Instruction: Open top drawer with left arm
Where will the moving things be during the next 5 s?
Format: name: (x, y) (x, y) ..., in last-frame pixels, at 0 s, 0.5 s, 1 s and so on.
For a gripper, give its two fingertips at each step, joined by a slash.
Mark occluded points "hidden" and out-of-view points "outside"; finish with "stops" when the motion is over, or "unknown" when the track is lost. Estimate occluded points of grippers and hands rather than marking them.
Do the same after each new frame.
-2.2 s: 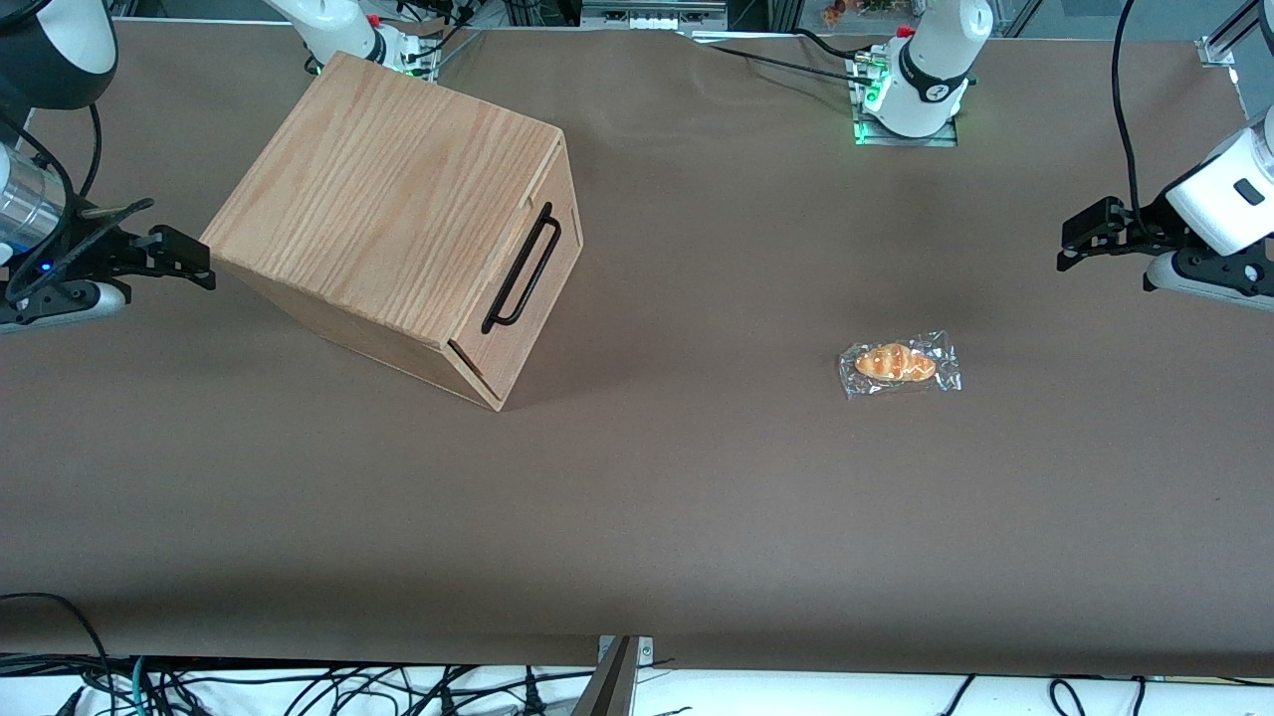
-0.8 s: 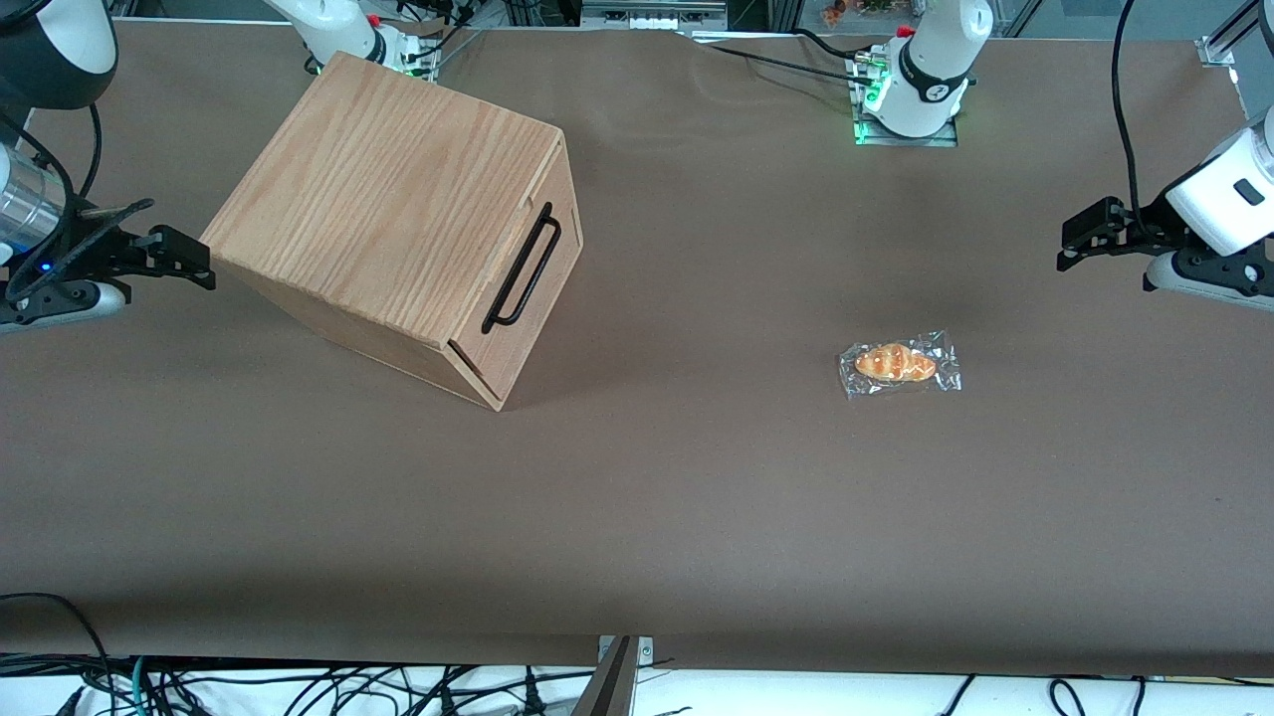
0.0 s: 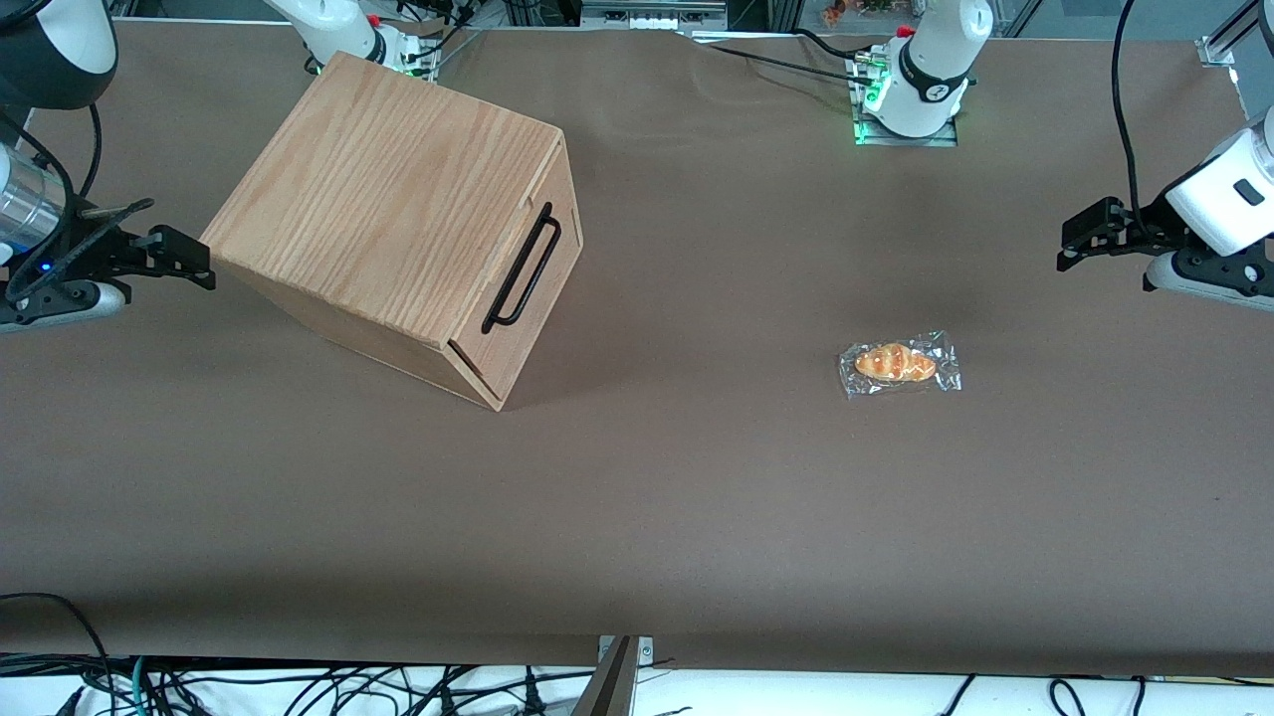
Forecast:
gripper: (1063, 264)/(1143, 281) (1062, 264)/(1143, 281) (1060, 265)/(1140, 282) (1037, 265)/(1116, 285) (911, 273)/(980, 296) (769, 271)/(828, 296) (623, 281)/(683, 302) (577, 287)/(635, 305) (541, 285)/(598, 304) (527, 279)/(583, 297) (528, 282)/(585, 300)

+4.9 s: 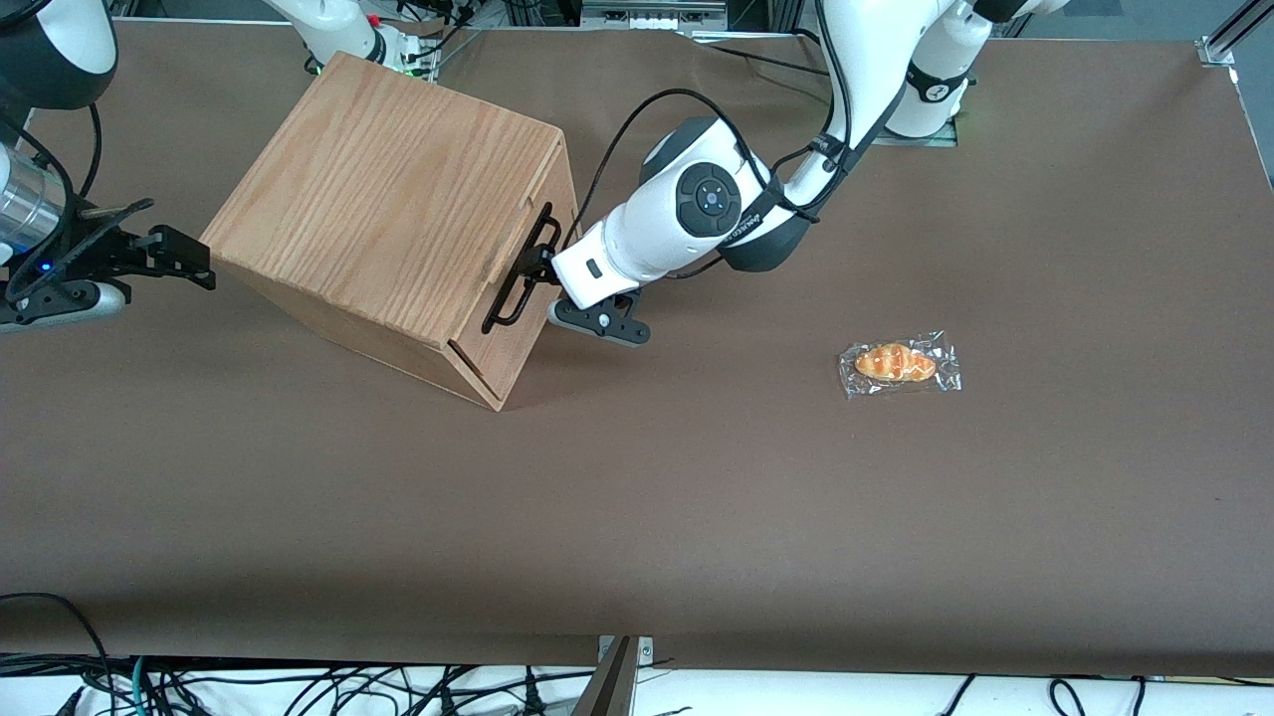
wooden drawer with black handle: (414, 225) (414, 225) (415, 225) (424, 229) (441, 236) (466, 247) (478, 250) stops
gripper: (528, 282)/(585, 300) (528, 282)/(585, 300) (528, 282)/(585, 299) (532, 287)/(589, 304) (539, 297)/(596, 313) (563, 317)/(620, 331) (577, 323)/(634, 338) (582, 326)/(638, 341) (637, 388)/(693, 394) (651, 401)/(707, 404) (694, 408)/(750, 410)

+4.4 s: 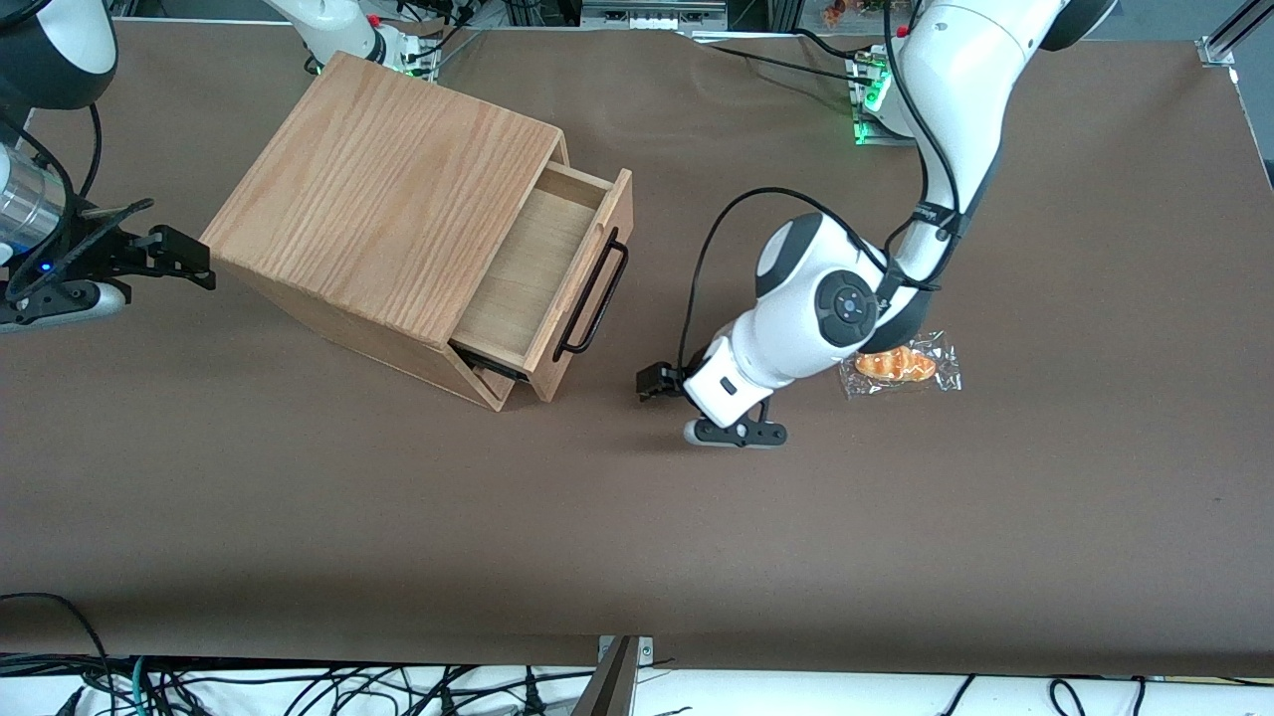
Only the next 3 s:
gripper: (642, 394)/(698, 399) (689, 410)/(745, 411) (760, 396)/(816, 401) (890, 379)/(948, 390) (988, 350)/(1056, 366) (1061, 276)/(1143, 289) (1063, 253)/(1143, 265)

